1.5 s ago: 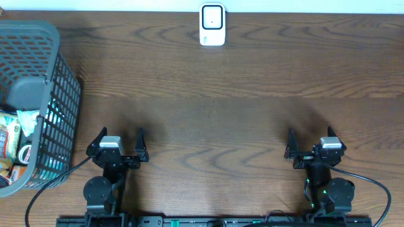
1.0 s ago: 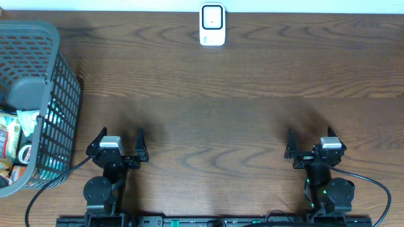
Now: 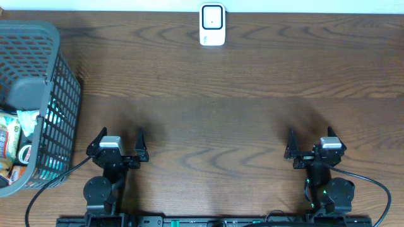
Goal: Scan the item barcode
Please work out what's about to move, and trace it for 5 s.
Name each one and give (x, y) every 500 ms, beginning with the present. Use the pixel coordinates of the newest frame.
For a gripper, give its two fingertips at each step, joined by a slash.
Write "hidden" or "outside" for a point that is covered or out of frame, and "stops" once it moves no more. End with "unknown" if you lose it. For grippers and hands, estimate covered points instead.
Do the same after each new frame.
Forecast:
robot's left gripper: (107, 128)/(141, 129) (107, 128)/(141, 129) (107, 128)/(141, 129) (107, 128)/(141, 129) (107, 128)/(141, 129) (107, 128)/(141, 129) (107, 128)/(141, 129) (106, 126)/(140, 127) (89, 118)/(131, 120) (76, 123)/(123, 122) (73, 101)/(121, 105)

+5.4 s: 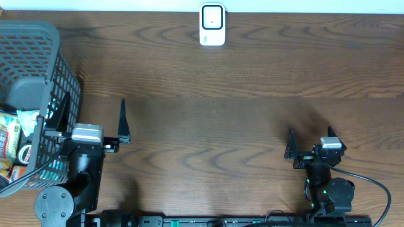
robot's left gripper: (72, 91)/(122, 98) (55, 79)/(107, 83) (60, 60)/(106, 61) (32, 51)/(75, 41) outside outside outside outside outside/(4, 116) outside/(12, 131) (3, 144)/(5, 143)

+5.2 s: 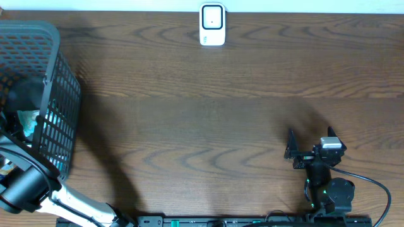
yellow and white snack bag: (4, 143) (2, 115) (15, 122) (37, 135) (37, 134) (37, 134) (37, 134) (37, 134) (35, 133) (30, 126) (27, 119)
mint green packet: (34, 120) (34, 120) hidden (29, 109) (28, 105) stops
robot's left gripper: (4, 143)/(5, 143) outside outside outside outside outside/(3, 103) (12, 153)/(25, 122) (27, 151)/(37, 121) (39, 138)/(40, 137) (17, 119)/(17, 118) outside

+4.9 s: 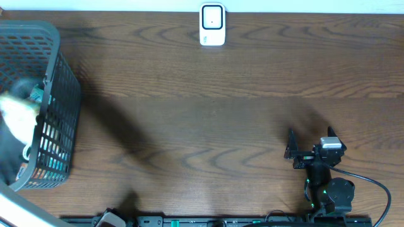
yellow and white snack bag: (25, 120) (32, 118) (32, 118) (32, 118) (32, 118) (32, 118) (32, 118) (32, 118) (32, 118) (29, 114) (18, 102)
robot's left gripper: outside outside outside outside/(4, 107) (14, 126)/(28, 103) (30, 132)/(44, 111) (32, 131)/(41, 119) (2, 117)/(20, 86) (37, 126)/(55, 102) (43, 126)/(48, 120) (27, 109)/(28, 108)

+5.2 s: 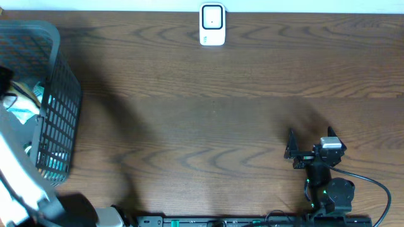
yellow and white snack bag: (14, 97) (21, 70) (63, 36) (167, 40) (207, 66) (234, 83) (234, 83) (235, 83) (238, 84) (242, 86) (246, 88)
robot's left gripper: outside outside (47, 7)/(48, 6) (184, 26)/(185, 25) (236, 74)/(237, 74) (220, 43)/(232, 41) (170, 40)/(185, 36) (200, 77)/(210, 75) (230, 91)/(240, 91) (206, 48)/(219, 47) (117, 14)/(134, 7)

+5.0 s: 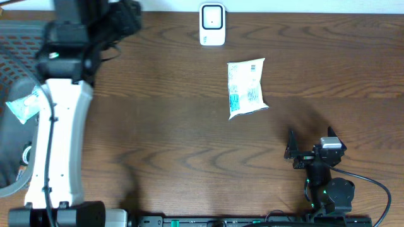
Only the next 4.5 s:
mint green packet: (28, 105) (28, 105) (28, 105) (28, 105) (28, 105) (28, 105) (30, 102) (31, 100) (35, 101) (37, 102)
robot's left gripper: (117, 14)/(134, 7) (33, 53)/(46, 39) outside outside outside/(3, 86) (10, 111)/(18, 94) (25, 113)/(30, 94) (27, 105)/(32, 86) (34, 98)/(34, 97) (25, 95)/(26, 93)

